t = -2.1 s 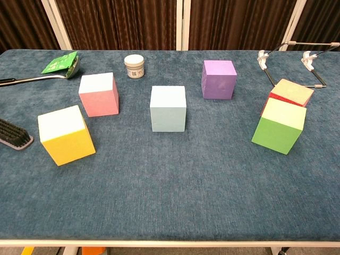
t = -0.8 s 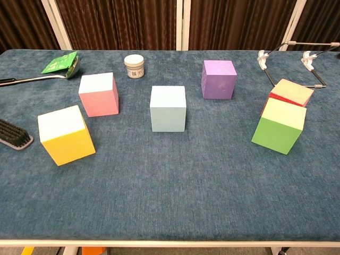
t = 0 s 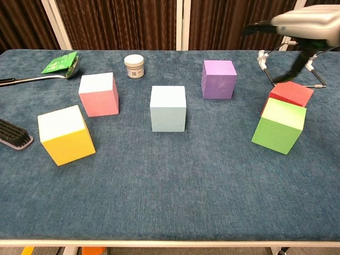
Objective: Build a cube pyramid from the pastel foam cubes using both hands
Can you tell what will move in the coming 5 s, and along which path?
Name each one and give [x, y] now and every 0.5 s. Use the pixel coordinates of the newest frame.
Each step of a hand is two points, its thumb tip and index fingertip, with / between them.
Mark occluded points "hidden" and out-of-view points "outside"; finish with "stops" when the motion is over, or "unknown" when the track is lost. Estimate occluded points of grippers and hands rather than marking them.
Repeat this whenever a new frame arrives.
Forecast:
purple foam cube: [218, 80] [218, 80] [220, 80] [217, 73] [212, 91] [208, 98] [206, 101] [205, 105] [204, 106] [203, 108] [202, 110]
right robot hand: [274, 81]/[243, 33] [232, 83]/[212, 44] [225, 84]/[208, 48] [224, 76]/[205, 38] [222, 95]/[196, 53] [216, 103]/[191, 59] [214, 107]/[191, 63] [212, 110]/[192, 67] [209, 111]/[191, 69] [207, 113]/[190, 71] [207, 115]/[189, 73]

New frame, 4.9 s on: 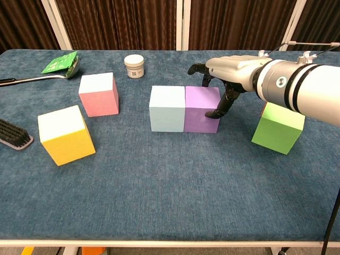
pink foam cube: [99, 95] [99, 95] [99, 95] [99, 95] [99, 95] [99, 95] [99, 95] [99, 95] [101, 93] [104, 90] [114, 108]
left robot hand: outside outside outside outside outside outside [95, 98]/[113, 44] [97, 104]/[112, 54] [98, 104]/[109, 57] [103, 96]/[113, 52] [111, 115]/[130, 69]
right robot hand: [207, 115]/[189, 73] [207, 116]/[188, 74] [209, 121]/[188, 76] [209, 120]/[189, 74] [213, 101]/[196, 51] [220, 74]/[205, 20] outside outside outside outside outside

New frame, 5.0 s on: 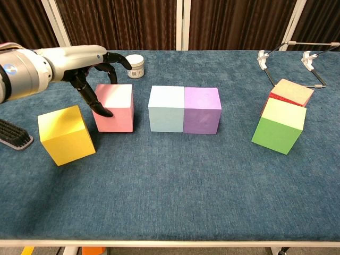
pink foam cube: [114, 108] [124, 108] [130, 109] [131, 109] stops
left robot hand: [111, 115]/[130, 69] [122, 115]/[140, 71] [128, 115]/[147, 72] [130, 114]/[148, 72] [130, 114]/[146, 72] [133, 114]/[148, 72] [132, 116]/[148, 74] [131, 118]/[149, 74] [133, 119]/[151, 74] [132, 117]/[150, 71] [115, 104]/[134, 53]

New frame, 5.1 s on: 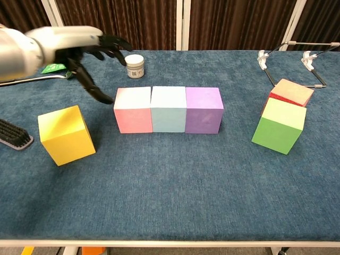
yellow foam cube: [66, 135] [66, 135] [66, 135] [66, 135] [66, 132] [68, 113] [97, 79] [137, 72] [145, 72] [144, 75] [143, 78]
left robot hand: [112, 101]/[131, 49] [50, 115]/[70, 57] [55, 139]/[68, 79] [59, 147]/[66, 89] [61, 145]/[67, 88] [64, 124]/[72, 71] [91, 88]/[105, 39] [130, 80]/[147, 34] [138, 80]/[158, 35] [136, 83]/[161, 38] [134, 86]/[160, 41]

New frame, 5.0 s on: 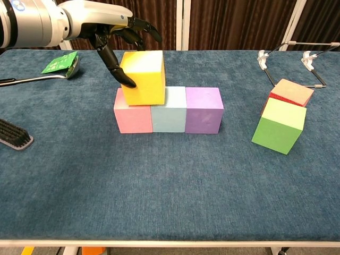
left robot hand: [134, 86]/[160, 41] [135, 84]/[159, 41] [139, 86]/[161, 43] [139, 88]/[162, 46] [138, 88]/[161, 46] [138, 87]/[161, 46] [138, 88]/[161, 47] [139, 86]/[162, 51] [139, 86]/[163, 53] [139, 86]/[163, 52] [140, 85]/[162, 50]

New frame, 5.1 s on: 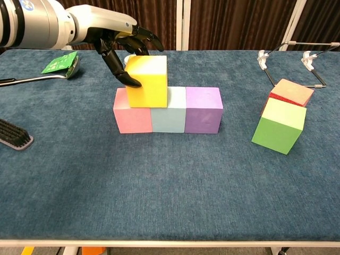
left robot hand: [140, 85]/[161, 50] [138, 85]/[159, 50] [137, 86]/[159, 50] [135, 88]/[159, 51] [110, 87]/[135, 46] [42, 67]/[57, 24] [5, 59]/[9, 13] [2, 64]/[2, 15] outside outside outside
right robot hand: outside outside outside outside outside outside outside [331, 108]/[278, 66] [313, 127]/[257, 84] [305, 132]/[252, 89] [302, 129]/[252, 83]

